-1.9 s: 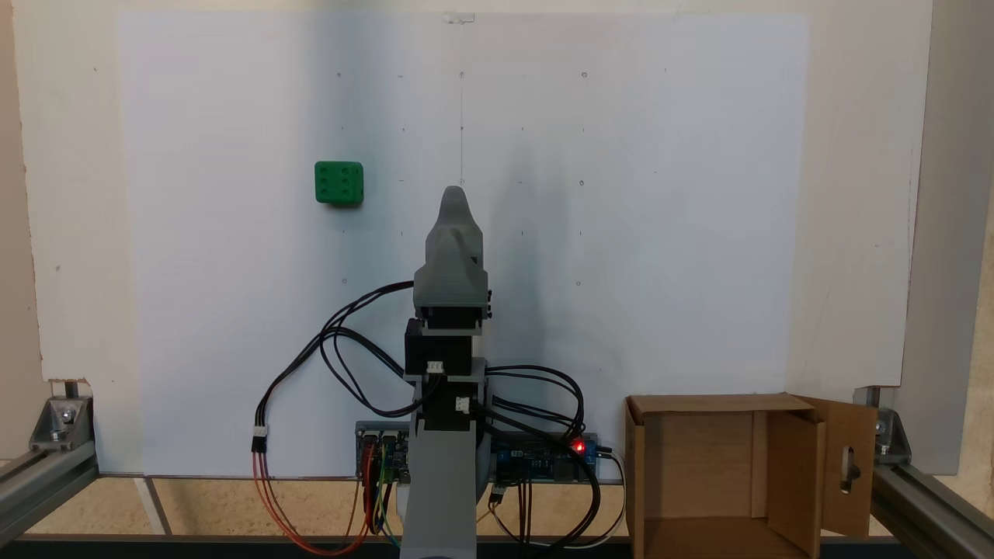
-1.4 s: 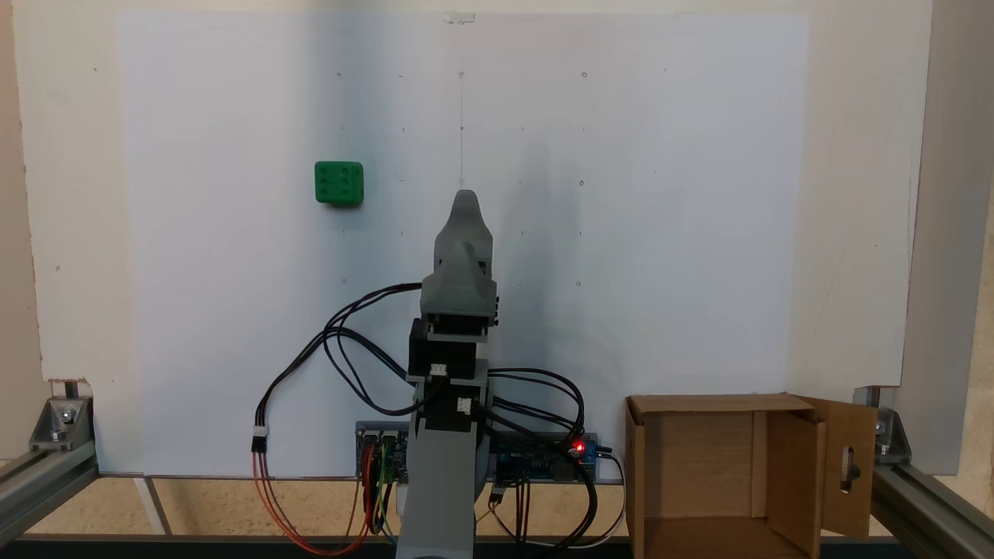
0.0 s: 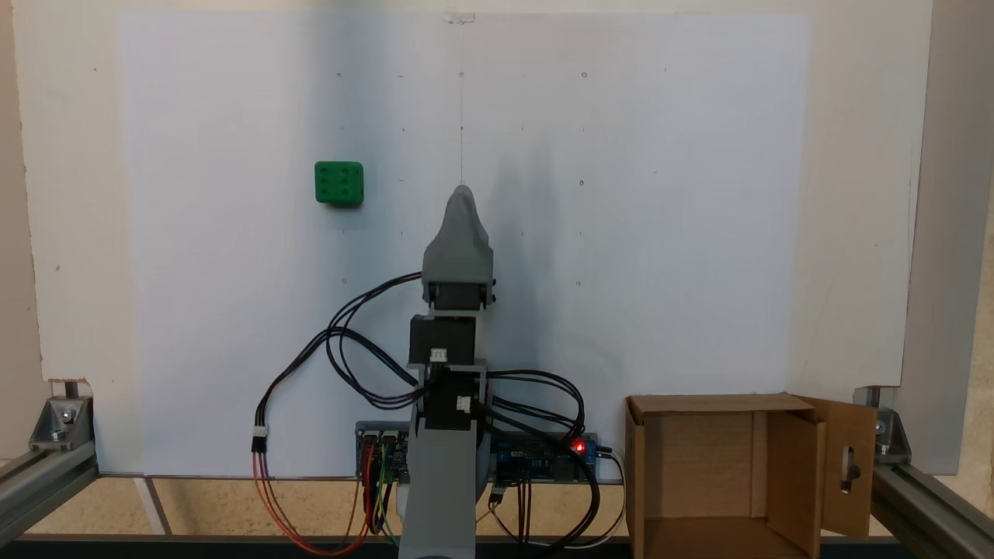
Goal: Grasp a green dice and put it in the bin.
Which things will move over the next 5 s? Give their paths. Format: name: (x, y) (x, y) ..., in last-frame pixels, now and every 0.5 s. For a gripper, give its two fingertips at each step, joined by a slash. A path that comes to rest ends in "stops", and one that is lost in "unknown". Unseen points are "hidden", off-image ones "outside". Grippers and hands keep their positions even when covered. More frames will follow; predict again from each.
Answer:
gripper: (437, 242)/(444, 215) (413, 127)/(426, 133) (271, 100)/(298, 161) (250, 163)/(275, 231) (269, 119)/(281, 189) (266, 110)/(277, 179) (273, 105)/(283, 173) (296, 108)/(297, 174) (301, 106)/(301, 171) (309, 109)/(309, 173) (316, 115)/(316, 176)

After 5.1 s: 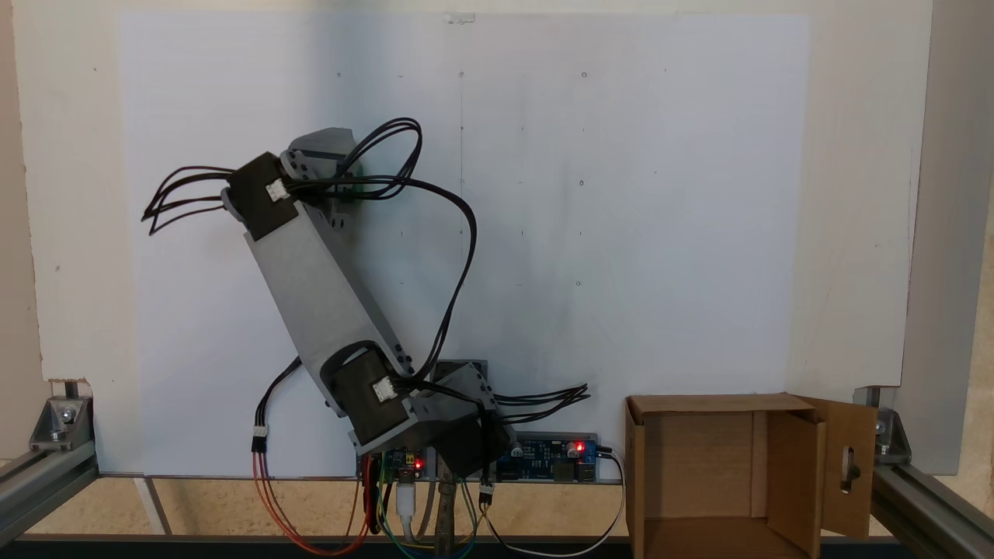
green dice: (339, 183) (339, 183) (339, 183) (340, 183) (340, 183) hidden (525, 182) (664, 306) (733, 439) (714, 458) hidden
gripper: (315, 114)/(316, 176) (317, 117)/(317, 177) (316, 119)/(317, 178) (311, 118)/(313, 177) (315, 127)/(316, 174) (325, 131)/(324, 161) (384, 103)/(371, 133) (744, 222)/(710, 235) (861, 511)/(822, 511) (806, 482)/(772, 487) (916, 502)/(837, 498)

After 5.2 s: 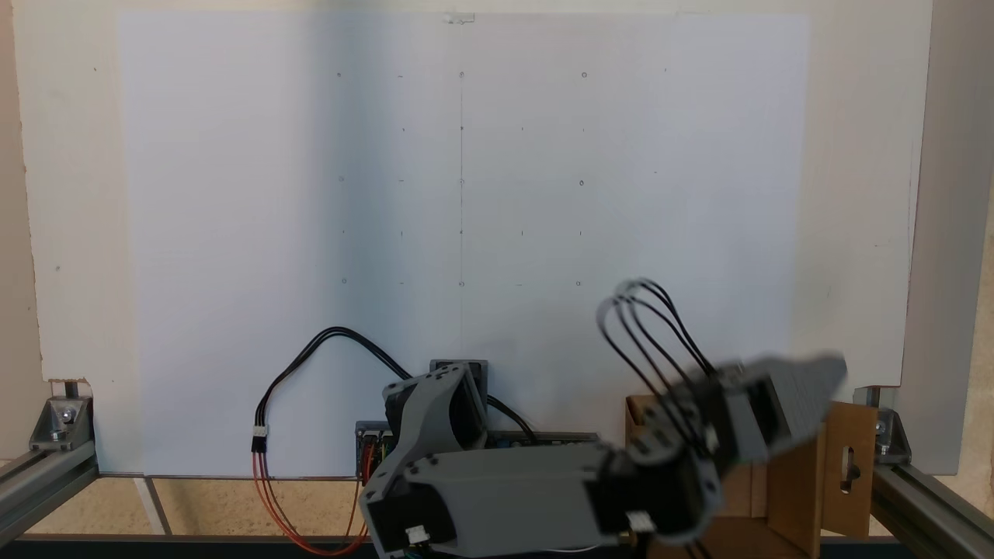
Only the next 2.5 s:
gripper: (917, 352)/(831, 358) (513, 77)/(503, 133) (411, 123)/(425, 156) (425, 149)/(437, 154) (430, 221)/(442, 198) (423, 307)/(440, 254)

